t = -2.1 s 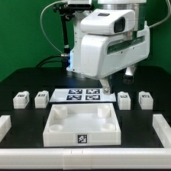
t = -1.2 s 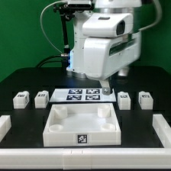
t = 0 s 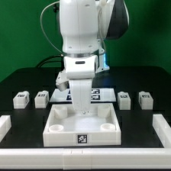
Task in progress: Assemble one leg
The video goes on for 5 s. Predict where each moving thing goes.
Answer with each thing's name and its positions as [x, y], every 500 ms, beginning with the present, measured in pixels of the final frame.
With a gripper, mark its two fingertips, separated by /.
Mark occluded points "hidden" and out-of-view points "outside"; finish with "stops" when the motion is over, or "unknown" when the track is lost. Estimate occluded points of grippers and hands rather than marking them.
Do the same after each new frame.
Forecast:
white square tabletop: [82, 126] [80, 127] [81, 127] [100, 129] [120, 131] [123, 131] stops
gripper: [84, 114]/[84, 107] [84, 111]/[84, 110] [85, 111]/[85, 110] [109, 117]/[109, 116] [116, 120]/[116, 118] [121, 119]/[121, 118] [120, 123]/[118, 115] [120, 126]/[118, 113] [120, 117]/[121, 106] [140, 96]/[154, 89] [138, 96]/[161, 91]

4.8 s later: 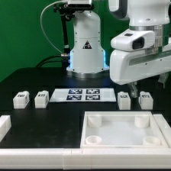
white table leg with marker tags: [146, 100] [146, 100] [146, 100] [146, 100] [146, 100] [147, 100] [148, 100] [147, 86] [145, 76] [143, 75] [140, 72]
gripper: [138, 96]/[158, 90] [137, 98]/[162, 96] [140, 95]/[164, 94] [137, 97]/[161, 96] [138, 99]/[161, 99] [138, 101]/[160, 101] [144, 101]/[154, 101] [142, 97]/[153, 96] [141, 79]/[151, 78] [137, 74]/[149, 72] [133, 69]/[147, 67]

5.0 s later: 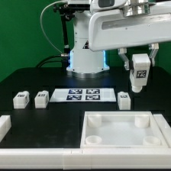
white table leg with marker tags: [140, 72] [148, 85] [154, 94] [156, 104] [156, 116] [154, 121] [155, 122] [154, 123] stops
gripper: [133, 69]/[147, 67] [138, 83]/[154, 81] [143, 86]/[160, 84] [143, 102]/[159, 100] [147, 110]/[162, 108] [145, 116]/[160, 114] [146, 117]/[161, 115] [138, 119]/[169, 115] [137, 119]/[169, 115] [128, 108]/[163, 103] [132, 112]/[168, 106]

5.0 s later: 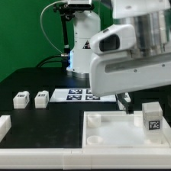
white table leg with marker tags: [153, 123] [153, 123] [153, 123] [154, 123] [155, 123] [157, 123] [157, 123] [157, 123] [156, 123] [156, 124] [155, 124]
gripper: [132, 112]/[168, 106] [136, 121]/outside [145, 118]/[162, 118] [144, 114]/[156, 119] [153, 112]/[156, 119] [152, 111]/[166, 121] [142, 113]/outside [142, 117]/outside [153, 117]/[168, 119] [155, 118]/[163, 124] [163, 120]/[168, 128]

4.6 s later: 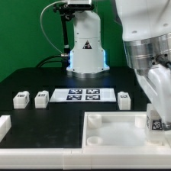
white table leg with marker tags: [156, 124] [155, 124] [154, 124] [154, 124] [155, 124] [157, 124] [160, 124] [156, 125] [155, 125] [156, 125] [158, 125]
gripper: [159, 119]/[165, 125] [162, 118]/[169, 130] [146, 117]/outside [141, 114]/outside [149, 114]/[167, 115] [148, 116]/[158, 122] [164, 114]/[166, 122] [151, 111]/outside [144, 114]/outside [143, 116]/outside [154, 115]/[164, 121]

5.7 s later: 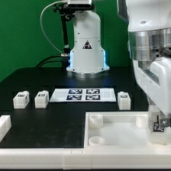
gripper: [156, 117]/[162, 123] [143, 117]/outside [134, 120]/[169, 120] [145, 120]/[161, 122] [152, 118]/[158, 124] [155, 117]/[156, 123] [148, 114]/[167, 127] [142, 117]/outside [138, 119]/[169, 122] [144, 120]/[158, 123] [148, 117]/[151, 122]

